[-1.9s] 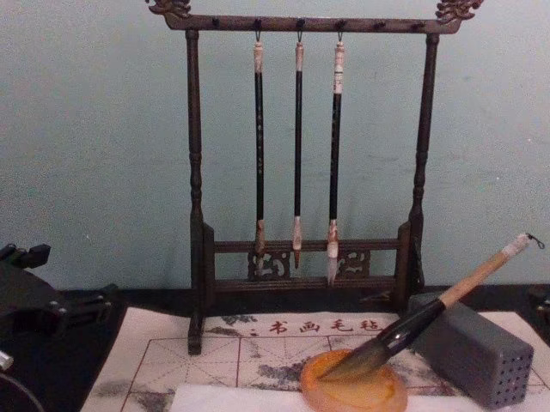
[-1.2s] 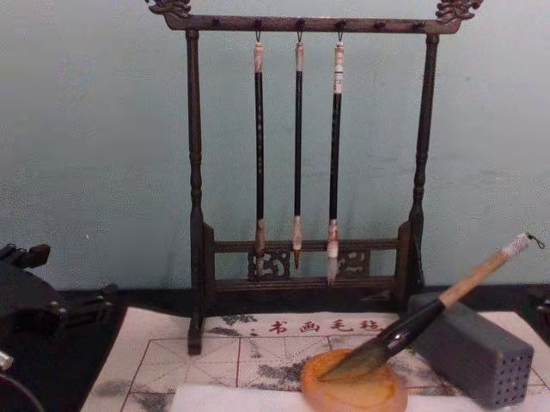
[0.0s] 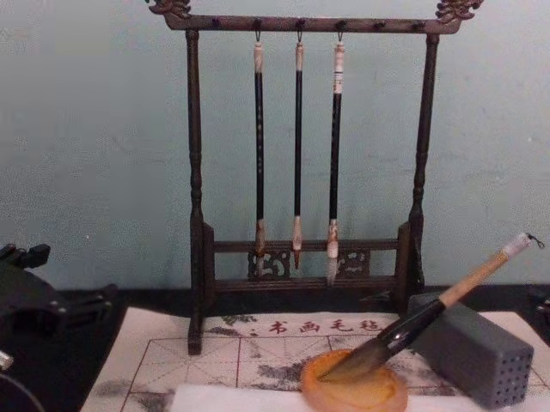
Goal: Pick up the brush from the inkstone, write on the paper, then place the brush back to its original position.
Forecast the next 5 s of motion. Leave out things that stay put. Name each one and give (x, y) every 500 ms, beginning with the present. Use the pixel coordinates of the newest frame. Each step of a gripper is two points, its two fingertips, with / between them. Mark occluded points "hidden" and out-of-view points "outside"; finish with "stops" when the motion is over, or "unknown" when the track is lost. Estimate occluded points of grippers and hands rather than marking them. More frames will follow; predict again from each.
robot's right gripper: (534, 293)/outside (534, 293)/outside (530, 295)/outside (511, 280)/outside (494, 260)/(541, 292) (472, 250)/(515, 292) (465, 240)/(505, 283) (456, 239)/(496, 283) (456, 239)/(495, 284) (457, 240)/(494, 283) (463, 248)/(486, 274)

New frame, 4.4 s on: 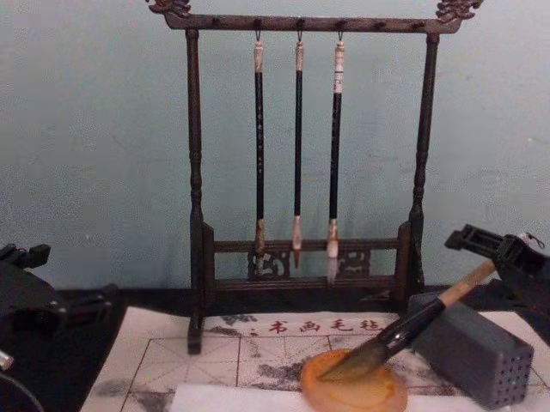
large calligraphy brush with wooden handle: (421, 315) (421, 314) (421, 313) (421, 312) (426, 298) (428, 280) (436, 266) (445, 252) (445, 232) (424, 237) (389, 259)
robot's right gripper: (456, 239)/(495, 284) (462, 247)/(487, 276) (473, 257)/(481, 267) (473, 258)/(481, 267) (474, 247)/(482, 256) (467, 209)/(476, 216) (470, 196)/(480, 201) (480, 183)/(490, 188) (483, 151)/(493, 156) (445, 147)/(454, 150) (407, 158)/(416, 159)

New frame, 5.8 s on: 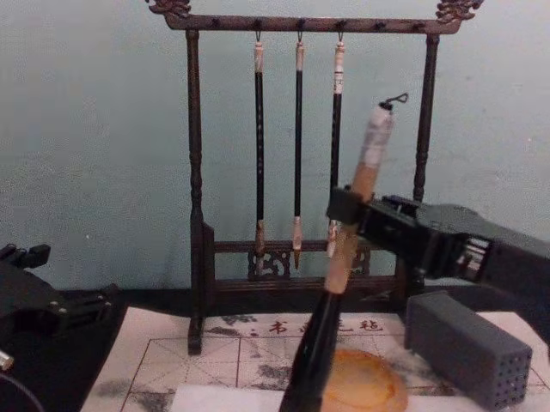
large calligraphy brush with wooden handle: (331, 298) (314, 305) (296, 312) (279, 319) (279, 325) (288, 337) (303, 331) (318, 324) (345, 282) (391, 222) (413, 237)
robot's right gripper: (337, 196)/(347, 193) (304, 206)/(315, 202) (285, 213)/(296, 208) (279, 222)/(290, 217) (278, 230)/(289, 225) (284, 241)/(296, 235) (302, 243)/(312, 237) (317, 239)/(327, 232) (351, 180)/(360, 177) (418, 113)/(427, 118) (441, 161)/(450, 168)

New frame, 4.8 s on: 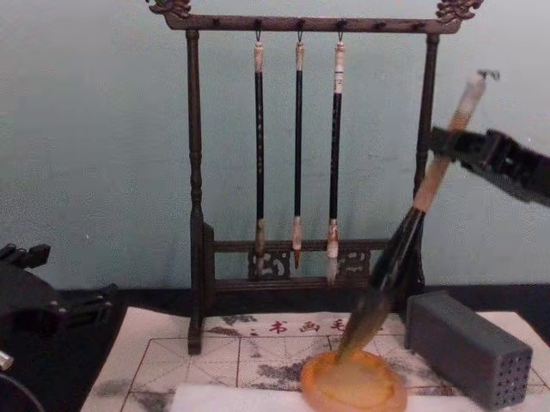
large calligraphy brush with wooden handle: (411, 221) (414, 255) (409, 266) (407, 278) (407, 288) (407, 294) (407, 297) (407, 297) (410, 304) (413, 309) (416, 313)
robot's right gripper: (436, 135)/(445, 142) (445, 177)/(454, 185) (441, 194)/(451, 202) (440, 205)/(449, 214) (446, 219)/(456, 228) (448, 228)/(457, 238) (449, 233)/(458, 242) (449, 232)/(458, 242) (438, 223)/(465, 250) (430, 214)/(474, 259) (435, 220)/(479, 264)

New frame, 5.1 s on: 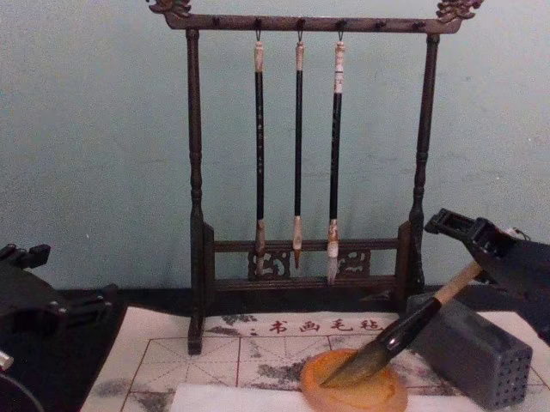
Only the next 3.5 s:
robot's right gripper: (437, 223)/(481, 268) (448, 233)/(493, 278) (473, 238)/(519, 286) (498, 243)/outside (496, 273)/outside (475, 306)/(547, 298) (469, 312)/(541, 300) (470, 310)/(543, 299)

